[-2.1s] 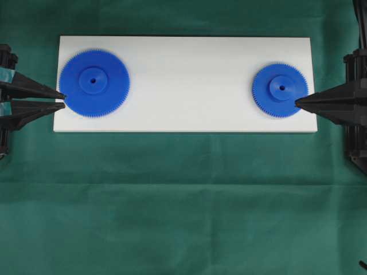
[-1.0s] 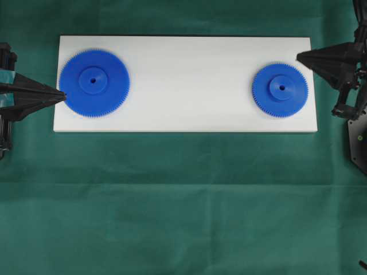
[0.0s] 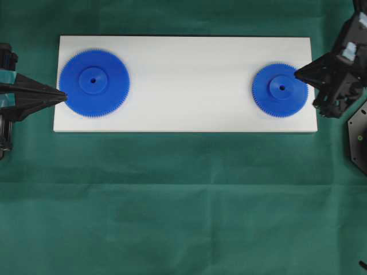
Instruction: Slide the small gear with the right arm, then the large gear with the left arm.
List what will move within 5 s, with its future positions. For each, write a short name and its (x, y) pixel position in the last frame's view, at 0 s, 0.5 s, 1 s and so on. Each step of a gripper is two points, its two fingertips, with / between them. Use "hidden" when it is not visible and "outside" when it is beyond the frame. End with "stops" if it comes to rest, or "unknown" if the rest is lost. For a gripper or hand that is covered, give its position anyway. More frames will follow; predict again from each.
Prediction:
small blue gear: (280, 90) (278, 89) (272, 87) (267, 87) (221, 87) (175, 87) (151, 87) (161, 89) (202, 94) (259, 100) (278, 102)
large blue gear: (94, 83) (94, 83) (94, 83) (94, 83) (91, 83) (87, 83) stops
robot's right gripper: (294, 81)/(303, 67) (278, 93)/(287, 80) (274, 92)/(283, 78) (266, 93)/(275, 79) (201, 91)/(208, 76) (144, 92)/(149, 75) (143, 92)/(148, 74) (145, 92)/(150, 75) (195, 101)/(200, 84) (273, 104)/(282, 91) (287, 95)/(296, 83)

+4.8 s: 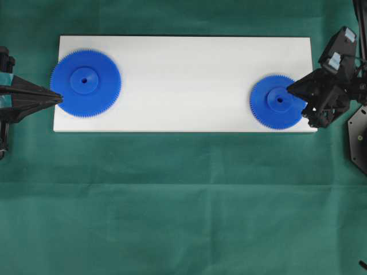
large blue gear: (85, 83) (85, 83) (85, 83) (85, 83) (85, 83) (85, 83) (85, 83) (86, 83) (88, 82) (90, 82) (94, 81)
robot's left gripper: (55, 94)/(55, 94) (55, 94)/(55, 94) (55, 87)/(55, 87) (54, 59)/(54, 59) (49, 34)/(49, 34) (81, 51)/(81, 51) (86, 66)/(86, 66) (87, 76)/(87, 76) (91, 74)/(91, 74) (91, 77)/(91, 77) (87, 80)/(87, 80)
robot's right gripper: (287, 96)/(296, 83) (283, 93)/(293, 80) (272, 82)/(281, 68) (269, 75)/(276, 59) stops

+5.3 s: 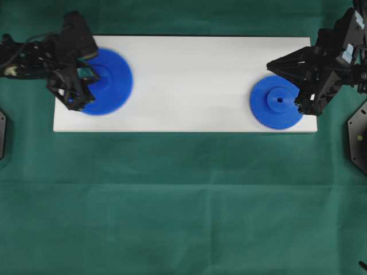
large blue gear: (97, 81) (176, 92) (201, 94) (213, 95) (170, 90) (121, 89) (78, 92) (65, 93) stops
robot's left gripper: (96, 80)/(96, 80) (179, 91)/(179, 91) (227, 95)/(227, 95) (223, 97)/(223, 97) (186, 92)/(186, 92) (111, 84)/(111, 84) (65, 89)/(65, 89) (63, 87)/(63, 87) (75, 81)/(75, 81) (83, 78)/(83, 78) (82, 77)/(82, 77)
robot's right gripper: (270, 74)/(277, 58) (269, 74)/(276, 58) (270, 78)/(277, 62) (273, 77)/(279, 61) (273, 78)/(279, 61) (273, 79)/(279, 63) (272, 84)/(278, 67) stops

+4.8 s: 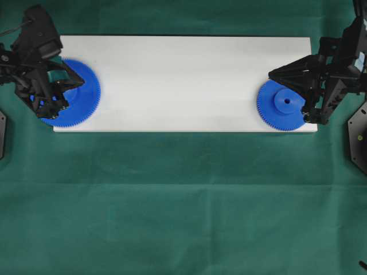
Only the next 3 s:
robot's left gripper: (85, 79)/(85, 79) (80, 77)/(80, 77) (75, 81)/(75, 81) (72, 89)/(72, 89) (73, 96)/(73, 96) stops
robot's right gripper: (272, 84)/(278, 67) (272, 84)/(278, 67) (272, 84)/(278, 67) (274, 88)/(279, 72) (275, 90)/(279, 73) (281, 89)/(285, 72) (281, 89)/(285, 72)

